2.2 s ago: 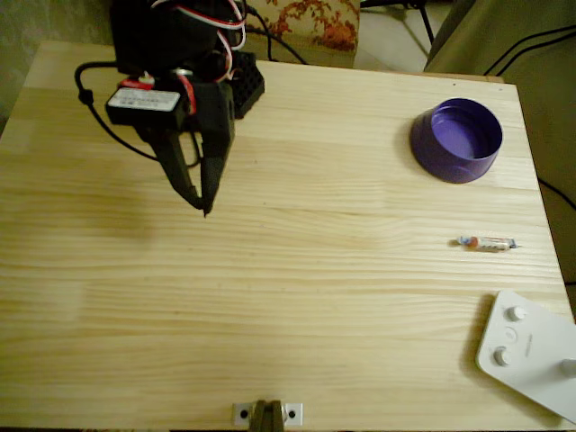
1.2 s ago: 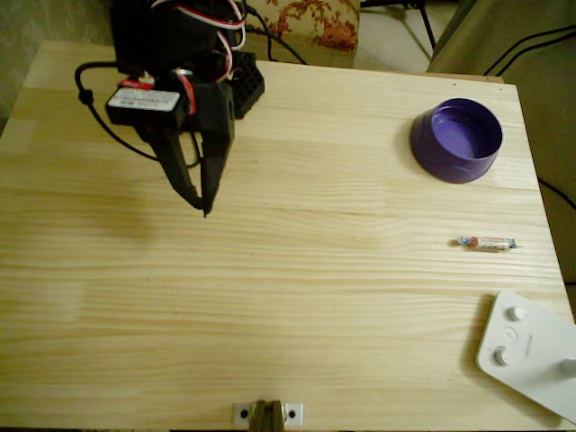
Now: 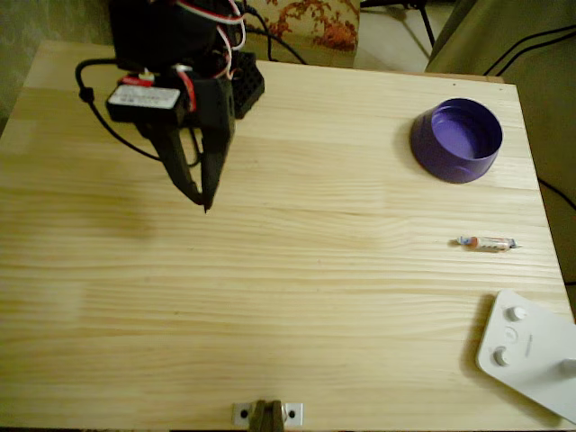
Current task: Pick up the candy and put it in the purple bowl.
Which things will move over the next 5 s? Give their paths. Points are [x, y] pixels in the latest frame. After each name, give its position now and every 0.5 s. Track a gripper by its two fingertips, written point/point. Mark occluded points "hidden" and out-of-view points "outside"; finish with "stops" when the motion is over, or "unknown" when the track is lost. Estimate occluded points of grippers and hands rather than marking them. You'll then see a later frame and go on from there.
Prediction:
gripper: [204, 210]/[204, 210] [208, 194]/[208, 194] [280, 165]/[280, 165] [344, 150]/[344, 150] [392, 162]/[392, 162] [444, 179]/[444, 179] [487, 191]/[487, 191] [527, 208]/[527, 208] [530, 208]/[530, 208] [511, 227]/[512, 234] [490, 221]/[493, 245]

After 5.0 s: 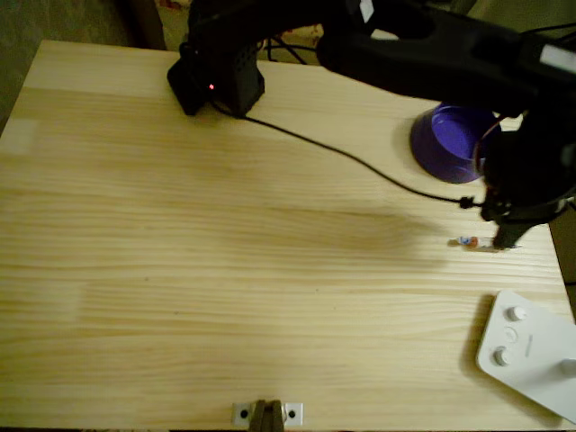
gripper: [490, 221]/[493, 245] [459, 220]/[456, 237] [465, 223]/[463, 241] [466, 222]/[464, 240] [488, 228]/[488, 246] [506, 222]/[504, 239] [512, 233]/[509, 250] [500, 232]/[497, 249] [495, 232]/[492, 248] [498, 222]/[496, 238] [492, 219]/[490, 236]

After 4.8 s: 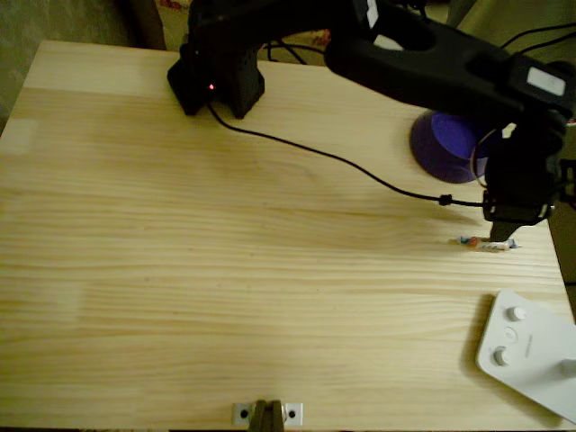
gripper: [497, 222]/[495, 238] [501, 220]/[497, 237] [498, 226]/[494, 244] [496, 233]/[492, 250] [510, 231]/[504, 248] [509, 216]/[505, 233] [510, 222]/[507, 239] [501, 226]/[499, 243] [479, 229]/[474, 245] [484, 231]/[478, 247] [489, 234]/[486, 242]

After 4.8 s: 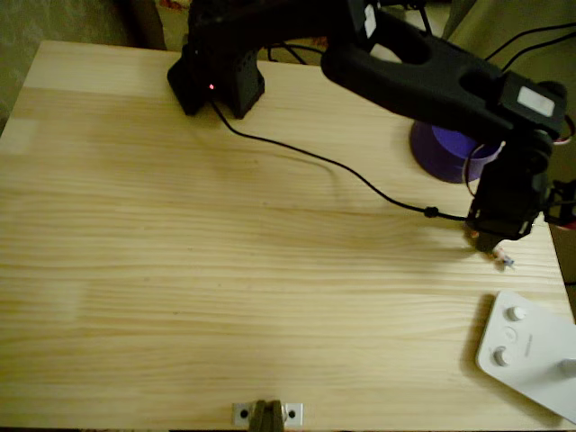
wrapped candy: [487, 245] [502, 243] [517, 241] [534, 197] [546, 134] [527, 107] [509, 97] [487, 113] [463, 128] [458, 130] [458, 130]
gripper: [488, 233]/[482, 248] [488, 236]/[485, 244] [490, 242]/[487, 249] [562, 200]/[558, 209] [535, 128]/[533, 137] [502, 96]/[501, 104] [502, 95]/[502, 103] [482, 107]/[481, 116] [470, 117]/[469, 130] [476, 125]/[476, 125] [366, 205]/[366, 205]

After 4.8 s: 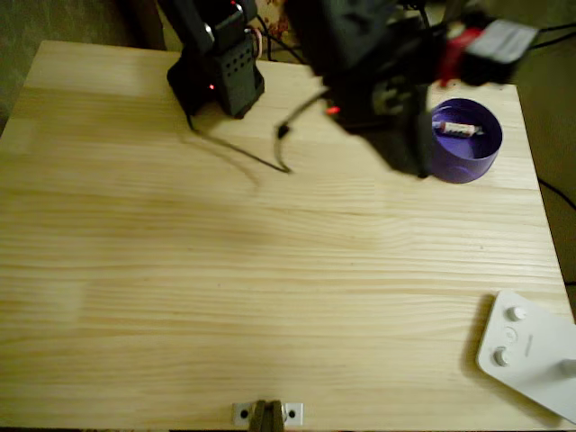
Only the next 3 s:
gripper: [419, 179]/[419, 179] [290, 213]/[290, 213] [228, 221]/[228, 221] [214, 219]/[214, 219] stops

